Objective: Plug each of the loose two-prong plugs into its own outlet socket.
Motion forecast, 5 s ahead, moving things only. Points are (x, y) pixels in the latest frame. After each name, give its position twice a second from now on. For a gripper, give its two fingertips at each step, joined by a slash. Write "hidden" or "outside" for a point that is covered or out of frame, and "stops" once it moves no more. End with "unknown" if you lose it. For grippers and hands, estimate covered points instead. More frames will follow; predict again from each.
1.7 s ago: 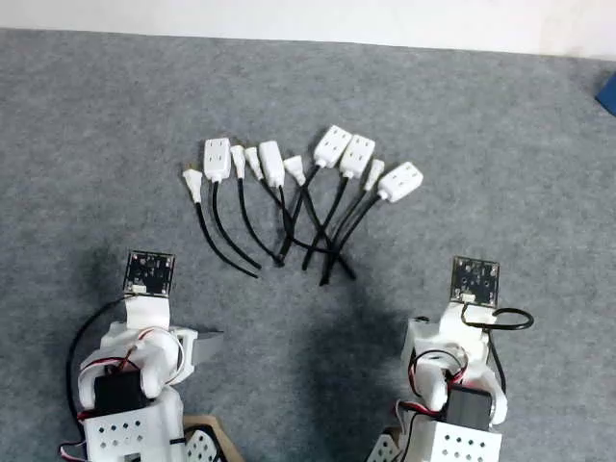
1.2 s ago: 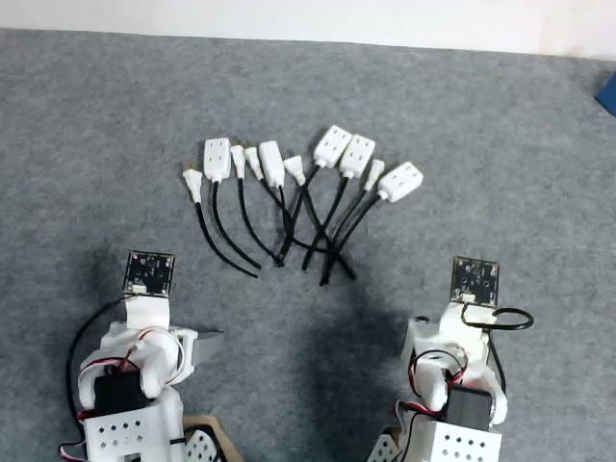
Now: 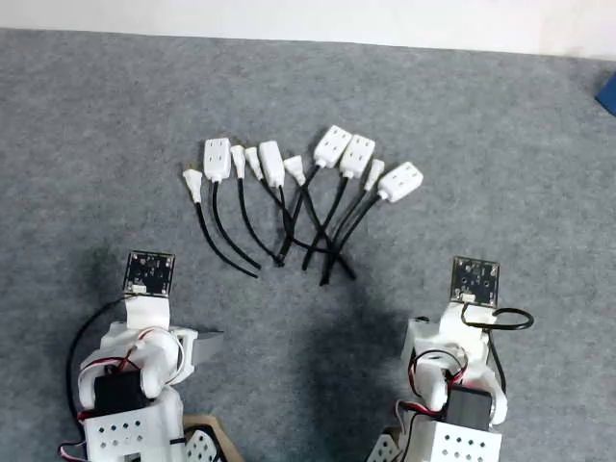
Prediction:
left gripper: (141, 327)/(223, 333) (141, 327)/(223, 333) (141, 327)/(223, 333) (141, 327)/(223, 333) (141, 327)/(223, 333) (136, 309)/(212, 314) (139, 280)/(217, 291) (144, 250)/(226, 269) (141, 214)/(229, 231) (130, 170)/(228, 176) (119, 126)/(226, 121)
right gripper: (425, 319)/(412, 325) (425, 319)/(412, 325) (425, 319)/(412, 325) (425, 319)/(412, 325) (425, 319)/(412, 325) (427, 314)/(413, 322) (446, 300)/(424, 320) (468, 284)/(437, 318) (477, 249)/(441, 284) (472, 193)/(435, 212) (467, 137)/(429, 140)

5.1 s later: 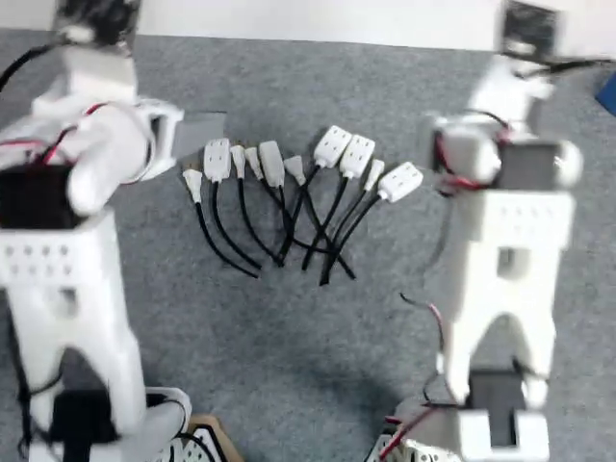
left gripper: (117, 120)/(226, 114) (114, 144)/(201, 158) (119, 150)/(203, 164) (132, 160)/(210, 175) (181, 182)/(246, 198) (261, 167)/(309, 190) (339, 168)/(371, 201) (371, 179)/(394, 213) (371, 182)/(390, 207) (371, 189)/(383, 206) (360, 218)/(368, 231)
right gripper: (467, 130)/(428, 130) (452, 178)/(404, 173) (436, 186)/(389, 187) (422, 191)/(377, 195) (419, 196)/(379, 200) (443, 263)/(407, 260) (457, 305)/(423, 297) stops

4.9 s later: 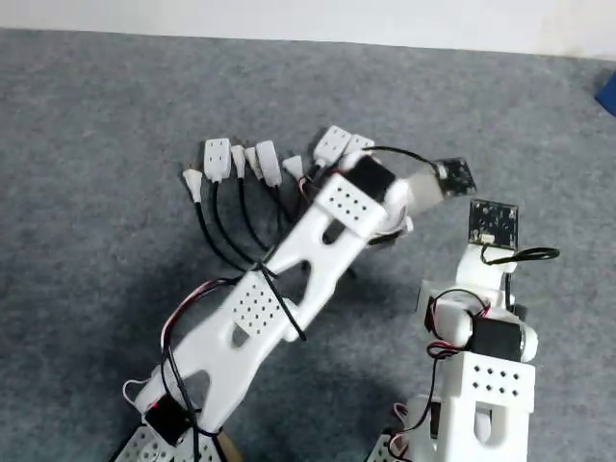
left gripper: (373, 208)/(381, 221) (307, 258)/(314, 271) (243, 298)/(248, 312) (246, 319)/(253, 353) (241, 342)/(248, 385) (225, 370)/(227, 409) (219, 391)/(212, 431) (224, 393)/(215, 423) (229, 390)/(224, 403) (247, 366)/(245, 378) (268, 342)/(268, 355)

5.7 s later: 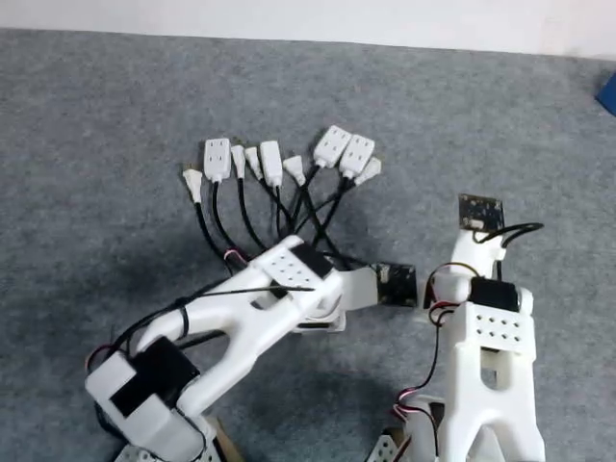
left gripper: (298, 308)/(300, 323) (272, 265)/(291, 282) (246, 221)/(283, 240) (183, 204)/(229, 211) (166, 204)/(212, 207) (169, 206)/(218, 211) (175, 212)/(222, 217) stops
right gripper: (452, 311)/(419, 307) (444, 289)/(409, 287) (435, 267)/(400, 268) (386, 202)/(355, 206) (358, 171)/(333, 176) (373, 173)/(351, 174) (383, 157)/(361, 157) (385, 171)/(363, 171) (377, 171)/(356, 168) (369, 174)/(356, 173) (384, 174)/(372, 172)

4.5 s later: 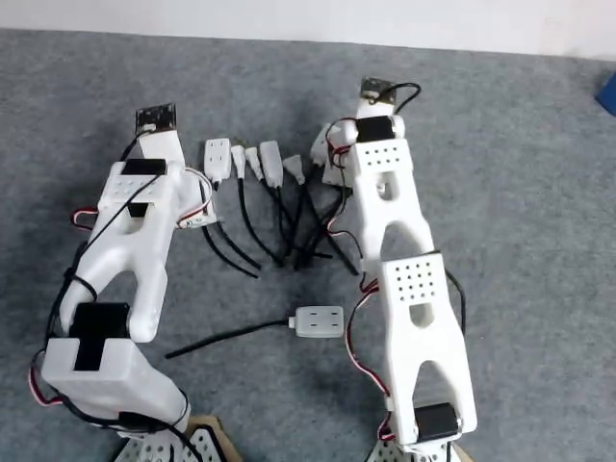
white two-prong plug with black cord: (361, 182) (372, 183) (372, 166) (408, 195) (418, 269) (408, 289) (406, 286) (415, 281) (410, 285) (406, 289) (403, 291)
white outlet socket with black cord: (353, 159) (360, 156) (361, 148) stops
left gripper: (177, 211)/(222, 215) (177, 212)/(222, 216) (177, 212)/(222, 216) (183, 215)/(228, 220) (188, 218)/(232, 227) stops
right gripper: (369, 174)/(356, 173) (384, 174)/(372, 172) (381, 156)/(370, 156) (415, 190)/(403, 196) (423, 263)/(412, 270) (413, 282)/(402, 290) (411, 279)/(400, 287) (420, 273)/(408, 281) (415, 277)/(404, 285) (410, 281)/(399, 290) (407, 284)/(396, 292)

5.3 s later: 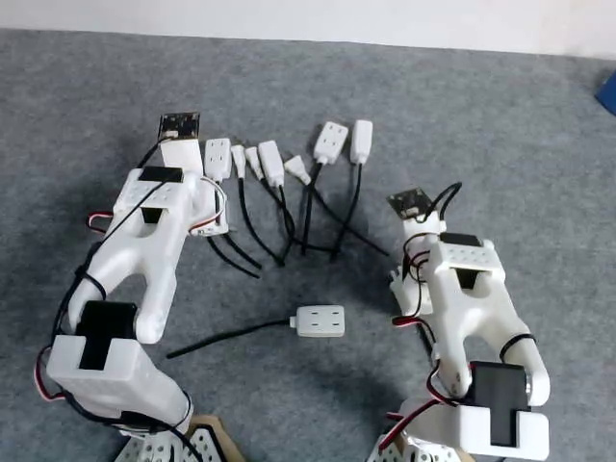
white two-prong plug with black cord: (402, 290) (393, 262) hidden hidden hidden hidden hidden hidden (355, 323) (355, 303) (346, 302)
left gripper: (189, 218)/(233, 227) (192, 220)/(238, 232) (190, 236)/(252, 250) (188, 252)/(266, 267) (189, 258)/(275, 275) (192, 258)/(280, 277) (195, 258)/(285, 278) (185, 254)/(276, 265) (178, 253)/(271, 258) stops
right gripper: (407, 283)/(396, 291) (397, 253)/(385, 261) (363, 275)/(352, 284) (329, 297)/(319, 307) (318, 305)/(308, 314) (322, 303)/(312, 312) (325, 300)/(316, 310) (340, 318)/(331, 328) (351, 316)/(342, 326) (350, 296)/(340, 307) (343, 295)/(333, 306)

